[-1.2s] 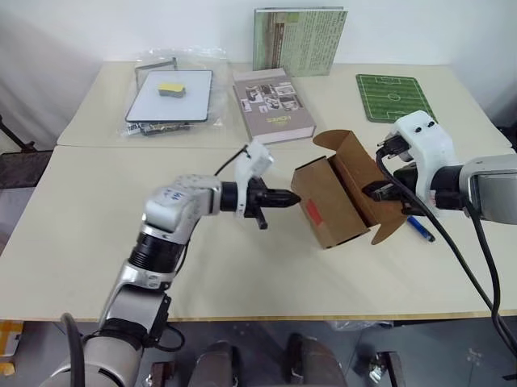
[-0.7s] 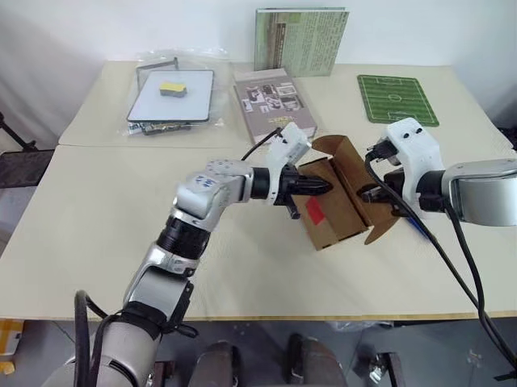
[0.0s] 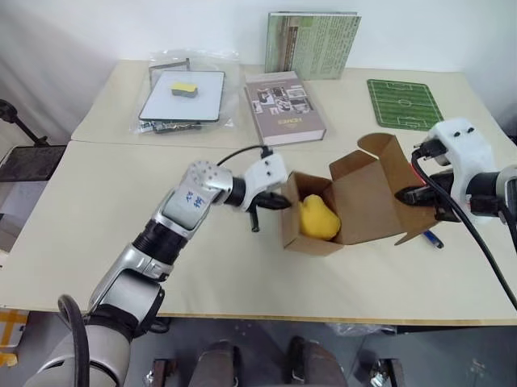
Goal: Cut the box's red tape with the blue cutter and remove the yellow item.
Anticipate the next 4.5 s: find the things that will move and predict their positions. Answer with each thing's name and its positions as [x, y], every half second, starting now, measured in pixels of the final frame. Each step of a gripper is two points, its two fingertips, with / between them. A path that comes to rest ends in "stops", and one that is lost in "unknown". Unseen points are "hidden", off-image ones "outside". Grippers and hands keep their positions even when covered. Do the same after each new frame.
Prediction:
brown cardboard box: [354, 203] [344, 227] [343, 211] [349, 210] [347, 210] [346, 211] [338, 215] [335, 215] [335, 215] [331, 214]
yellow plush toy: [318, 219] [320, 232] [312, 223] [312, 223] [313, 231] [313, 225] [297, 195] [194, 182] [176, 186] [169, 183]
left gripper: [292, 205]/[290, 202] [288, 225]/[288, 223] [279, 218]/[278, 215] [279, 193]/[264, 164] [320, 248]/[313, 219] [323, 228]/[317, 218] [312, 191]/[305, 182] [207, 176]/[199, 172] [198, 186]/[171, 172] [223, 238]/[201, 209]
right gripper: [396, 197]/[395, 194] [373, 238]/[375, 234] [366, 211]/[368, 209] [411, 184]/[448, 168] [398, 207]/[431, 185] [398, 213]/[432, 189] [389, 213]/[416, 186] [370, 200]/[388, 170] [367, 203]/[380, 172] [405, 252]/[414, 219]

